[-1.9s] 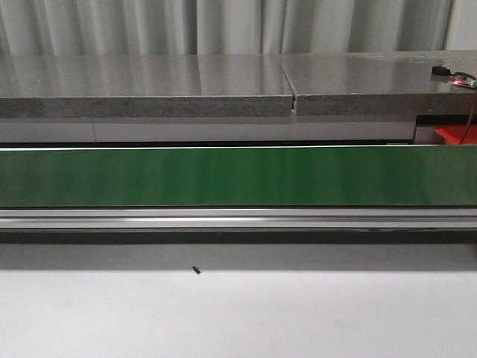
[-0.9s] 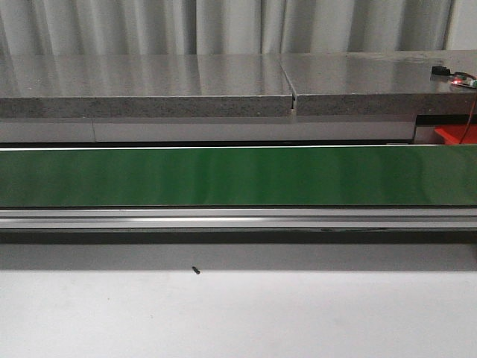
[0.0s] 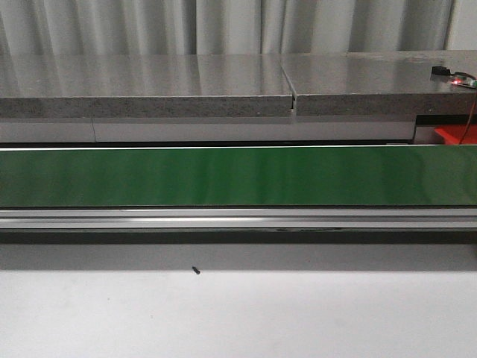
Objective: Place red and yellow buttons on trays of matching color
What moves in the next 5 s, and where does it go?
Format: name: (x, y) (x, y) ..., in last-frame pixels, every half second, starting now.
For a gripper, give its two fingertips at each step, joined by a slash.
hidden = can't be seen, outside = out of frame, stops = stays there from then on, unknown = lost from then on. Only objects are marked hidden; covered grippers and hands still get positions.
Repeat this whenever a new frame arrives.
red mushroom push button: hidden hidden hidden hidden hidden hidden hidden hidden (11, 151) (26, 149) (43, 148)

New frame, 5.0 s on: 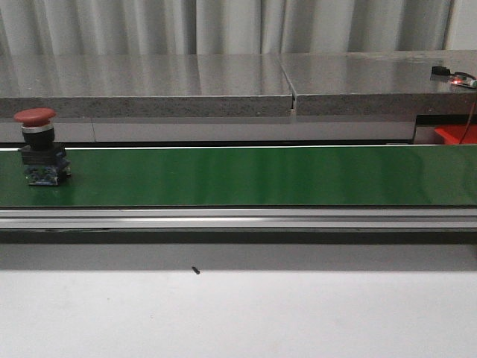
red mushroom push button: (43, 148) (63, 148) (85, 148) (104, 147) (124, 147) (144, 147) (166, 147) (188, 147) (210, 146) (232, 146) (253, 146)
red mushroom push button: hidden hidden hidden hidden hidden hidden hidden hidden hidden (6, 150) (16, 147)

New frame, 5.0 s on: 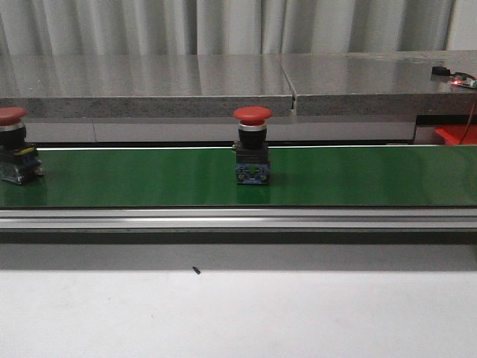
red mushroom push button: (253, 146) (271, 146) (292, 146) (312, 145) (332, 145) (351, 145) (418, 79) hidden hidden hidden hidden
red mushroom push button: (16, 147) (31, 146) (51, 146) (71, 145) (92, 145) (113, 145) (134, 145) (157, 145) (180, 145) (199, 145) (220, 144)
robot's right gripper: outside outside (399, 62)/(439, 69) (339, 102)/(375, 103) (332, 118)/(368, 119) (334, 132)/(358, 132) (364, 78)/(386, 81) outside outside outside outside

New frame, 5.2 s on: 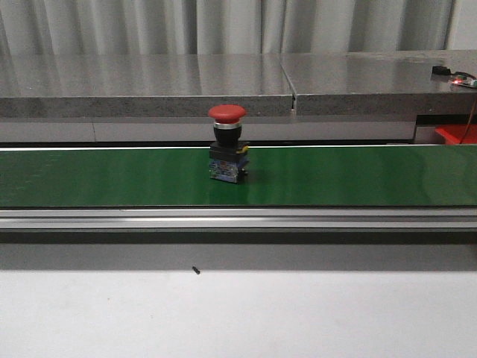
red mushroom push button: (228, 144) (249, 144) (269, 144) (290, 144) (310, 144) (329, 143) (349, 143) (362, 129) hidden hidden hidden
robot's right gripper: outside outside outside outside (412, 54)/(448, 57) (349, 115)/(381, 110) (339, 125)/(371, 118) (351, 111)/(372, 107) outside outside outside

